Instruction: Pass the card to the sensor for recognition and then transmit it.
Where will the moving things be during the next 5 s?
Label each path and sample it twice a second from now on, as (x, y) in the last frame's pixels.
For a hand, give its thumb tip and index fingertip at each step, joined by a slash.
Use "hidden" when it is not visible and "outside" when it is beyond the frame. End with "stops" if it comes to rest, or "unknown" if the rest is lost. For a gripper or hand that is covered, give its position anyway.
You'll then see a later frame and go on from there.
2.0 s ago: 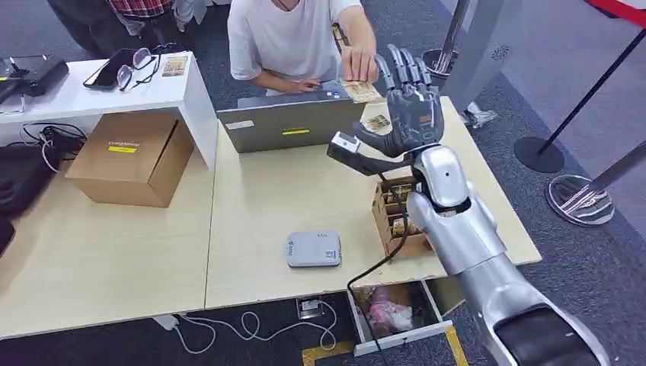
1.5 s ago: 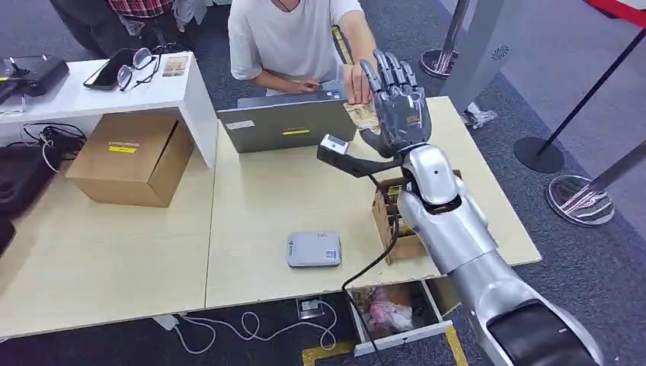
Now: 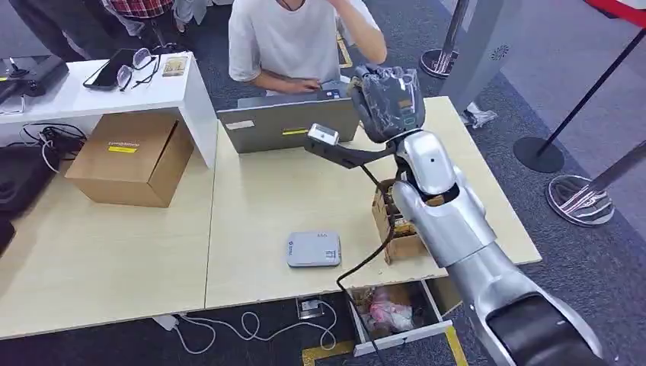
printed beige card: hidden hidden (327, 167) (317, 193) (305, 225) (314, 234) (312, 238) (319, 237) stops
five-fingered robot hand: (355, 95)/(354, 83) (347, 129)/(344, 114) (340, 162)/(334, 144) (326, 193)/(320, 175) (312, 223)/(306, 205) (319, 237)/(314, 221) (317, 241)/(312, 226) (327, 241)/(321, 226) stops
human hand on the right: outside outside outside outside (390, 71)/(396, 82) (409, 39)/(414, 49) (402, 44)/(406, 56) (391, 40)/(396, 50) (386, 53)/(390, 62) (383, 70)/(385, 79) (380, 87)/(380, 97)
human hand on the left: (315, 81)/(321, 86) (320, 78)/(327, 82) (326, 75)/(333, 79) (336, 70)/(342, 74) (346, 64)/(351, 69) (406, 39)/(414, 41) (402, 46)/(410, 53) (396, 48)/(401, 54) (383, 61)/(387, 68) (367, 78)/(373, 84) (352, 94)/(358, 101)

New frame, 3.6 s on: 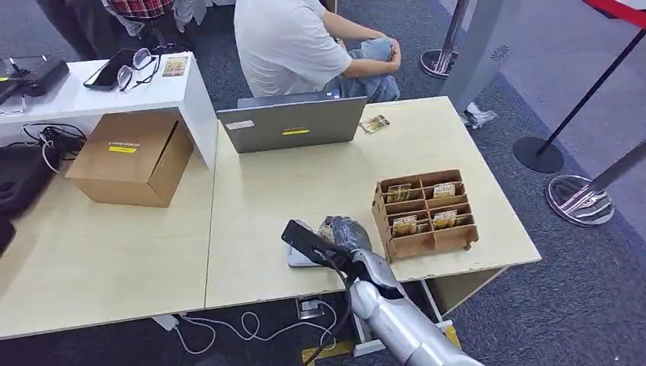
five-fingered robot hand: (329, 241)/(323, 225) (329, 241)/(323, 226) (329, 241)/(324, 227) (329, 242)/(324, 227) (323, 189)/(318, 175) (318, 136)/(313, 122) (312, 83)/(307, 69) (327, 73)/(320, 56) (328, 77)/(323, 61) (331, 82)/(314, 42) (320, 114)/(325, 53)
human hand on the right: (389, 39)/(394, 49) (386, 56)/(389, 66) (383, 73)/(384, 83) (380, 90)/(378, 100) (369, 69)/(366, 81) (358, 48)/(354, 62) (347, 27)/(341, 43) (337, 56)/(341, 67) (338, 61)/(343, 73) (353, 53)/(359, 66) (369, 76)/(375, 89)
human hand on the left: (395, 49)/(399, 55) (380, 65)/(384, 71) (364, 81)/(370, 88) (349, 97)/(355, 104) (338, 93)/(345, 100) (326, 88)/(334, 96) (315, 84)/(323, 92) (321, 86)/(328, 92) (320, 83)/(327, 90) (322, 89)/(330, 95) (328, 90)/(337, 96)

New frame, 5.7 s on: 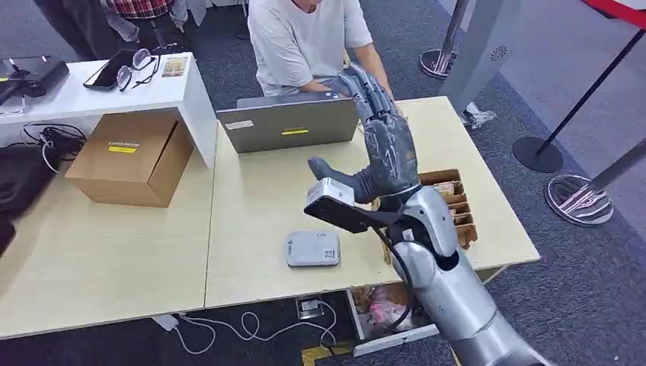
five-fingered robot hand: (312, 161)/(338, 76) (328, 185)/(345, 104) (327, 196)/(345, 123) (350, 216)/(367, 155) (375, 241)/(393, 179) (388, 244)/(395, 183) (397, 242)/(391, 181) (415, 247)/(400, 190) (426, 249)/(406, 193) (423, 247)/(402, 191) (420, 249)/(399, 195)
human hand on the right: (388, 107)/(394, 119) (380, 106)/(389, 122) (381, 108)/(392, 123) (381, 108)/(392, 123) (372, 114)/(390, 127) (371, 116)/(391, 129) (371, 116)/(392, 129) (378, 113)/(392, 124) (377, 111)/(392, 123) stops
human hand on the left: (336, 92)/(345, 98) (358, 92)/(369, 97) (403, 81)/(409, 84) (397, 65)/(401, 70) (392, 58)/(396, 63) (376, 71)/(381, 76) (358, 88)/(363, 95) (344, 96)/(351, 103) outside outside outside

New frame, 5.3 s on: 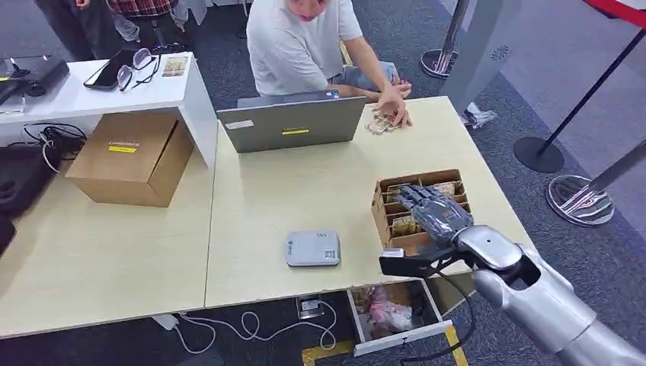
five-fingered robot hand: (418, 250)/(398, 197) (415, 248)/(392, 195) (411, 244)/(388, 193) (409, 239)/(385, 192) (407, 233)/(384, 188) (407, 226)/(385, 182) (409, 219)/(389, 177) (410, 224)/(398, 188) (413, 233)/(403, 200) (414, 236)/(402, 205) (415, 239)/(402, 212)
human hand on the right: (373, 109)/(392, 125) (366, 119)/(375, 128) (369, 121)/(376, 127) (373, 118)/(384, 124) stops
human hand on the left: (404, 84)/(411, 87) (377, 92)/(385, 97) outside outside outside (405, 84)/(412, 87) (406, 82)/(413, 85) (402, 93)/(410, 96) outside outside outside

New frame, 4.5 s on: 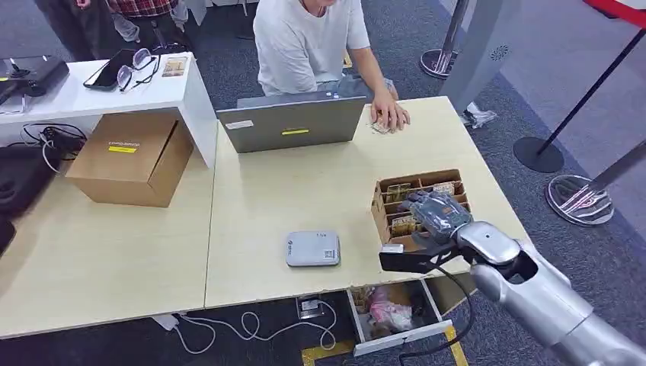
printed yellow card: (405, 226) (405, 226) (405, 226) (407, 231) (409, 235) (410, 234) (412, 233) (415, 232) stops
five-fingered robot hand: (414, 236)/(402, 205) (415, 239)/(402, 212) (414, 238)/(401, 214) (413, 234)/(403, 217) (412, 232)/(405, 219) (414, 228)/(404, 215) (415, 225)/(403, 210) (414, 224)/(403, 207) (419, 230)/(410, 205) (422, 233)/(413, 204) (424, 233)/(416, 209)

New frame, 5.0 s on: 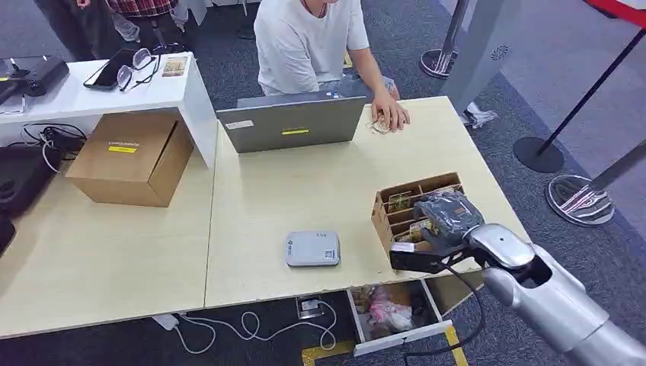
printed yellow card: (419, 231) (419, 231) (419, 231) (419, 231) (419, 231) (419, 232) (414, 227) (408, 212) (404, 175) (401, 134) (381, 110)
five-fingered robot hand: (424, 233)/(416, 209) (421, 233)/(413, 212) (418, 232)/(411, 214) (416, 232)/(410, 217) (415, 231)/(410, 218) (415, 230)/(410, 219) (412, 223)/(407, 213) (409, 207)/(404, 196) (409, 176)/(404, 166) (410, 142)/(404, 133) (391, 115)/(388, 104)
human hand on the right: (374, 119)/(387, 127) (374, 119)/(387, 127) (374, 119)/(387, 127) (374, 119)/(387, 127) (374, 119)/(387, 127) (374, 119)/(387, 127) (374, 119)/(387, 127) (374, 119)/(387, 127) (363, 72)/(373, 76) (348, 14)/(356, 13) (367, 52)/(376, 57)

